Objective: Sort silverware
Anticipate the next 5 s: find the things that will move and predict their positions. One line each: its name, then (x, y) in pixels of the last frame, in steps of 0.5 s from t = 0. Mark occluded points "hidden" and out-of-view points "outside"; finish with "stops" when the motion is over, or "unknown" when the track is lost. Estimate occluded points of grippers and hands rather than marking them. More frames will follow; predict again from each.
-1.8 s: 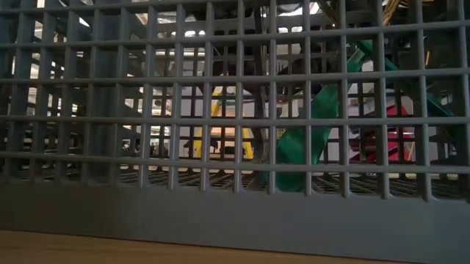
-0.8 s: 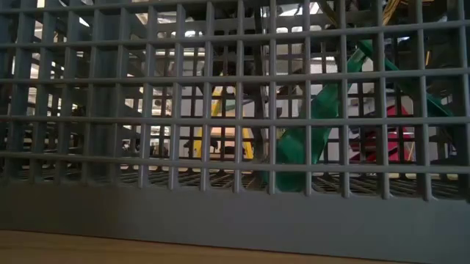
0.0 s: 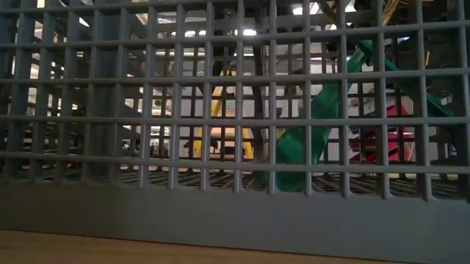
green-handled gold spoon: hidden hidden hidden hidden hidden hidden hidden (358, 87) (359, 92) (360, 99) (360, 99)

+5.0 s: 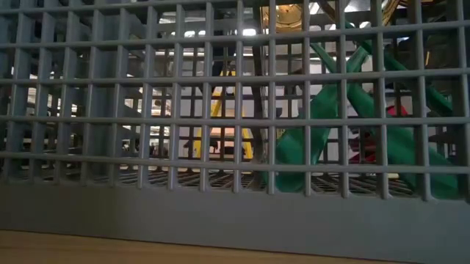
silver metal utensil: hidden hidden hidden (179, 70) (195, 103) stops

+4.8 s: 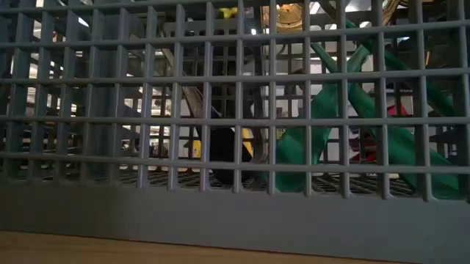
green-handled gold utensil: hidden hidden (219, 13) (219, 13) (217, 15) (209, 15) hidden hidden (356, 15) (355, 52) (352, 79)

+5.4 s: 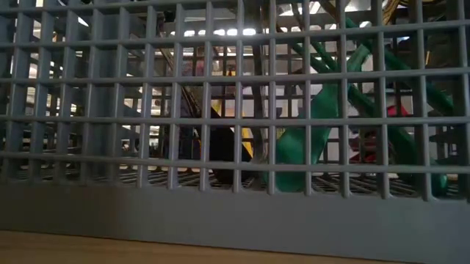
gray plastic cutlery basket: (235, 121) (235, 121) (238, 122) (240, 123) (241, 125) (241, 125) (241, 125) (240, 125) (234, 120) (240, 117) (257, 121)
green-handled gold spoon: (354, 97) (354, 97) (354, 98) (362, 95) (369, 92) (369, 92) (369, 92) (367, 92) (362, 81) (372, 76) (382, 92)
silver metal utensil: (195, 103) (195, 103) (201, 103) (207, 102) (212, 100) (212, 100) (212, 100) (212, 100) (208, 95) (221, 91) (242, 95)
green-handled gold utensil: (347, 84) (347, 84) (347, 87) (358, 84) (366, 82) (366, 82) (366, 82) (364, 82) (360, 71) (378, 67) (400, 84)

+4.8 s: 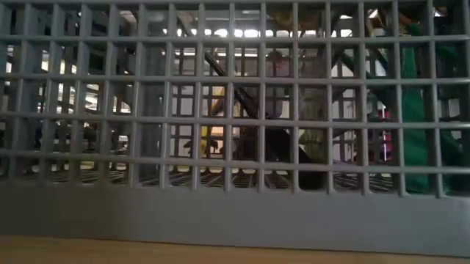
gray plastic cutlery basket: (257, 121) (257, 121) (257, 121) (257, 121) (257, 121) (257, 121) (251, 124) (238, 132) stops

